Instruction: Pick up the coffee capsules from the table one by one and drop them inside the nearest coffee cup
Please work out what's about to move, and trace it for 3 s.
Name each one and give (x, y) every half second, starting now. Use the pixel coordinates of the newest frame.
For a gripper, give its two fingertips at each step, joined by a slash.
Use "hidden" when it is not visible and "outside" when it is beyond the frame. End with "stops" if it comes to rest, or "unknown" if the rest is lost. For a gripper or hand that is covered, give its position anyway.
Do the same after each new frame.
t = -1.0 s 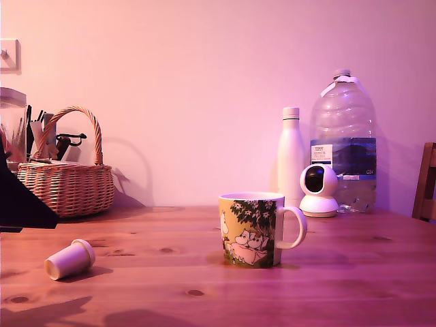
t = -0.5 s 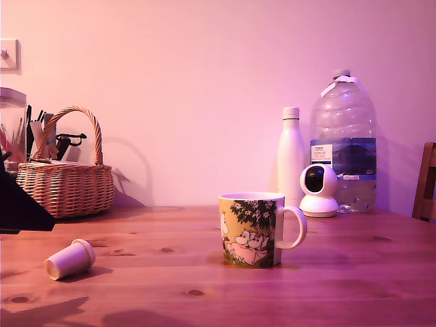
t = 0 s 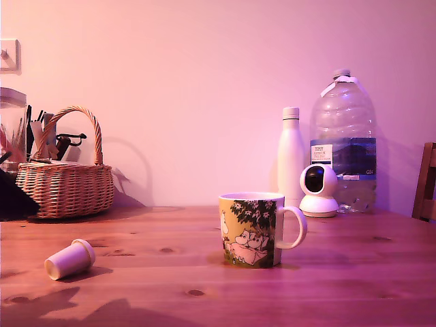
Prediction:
black robot gripper: (37, 211)/(24, 207) outside outside outside (71, 256)/(40, 232) (77, 260)/(54, 240) (83, 264)/(67, 248)

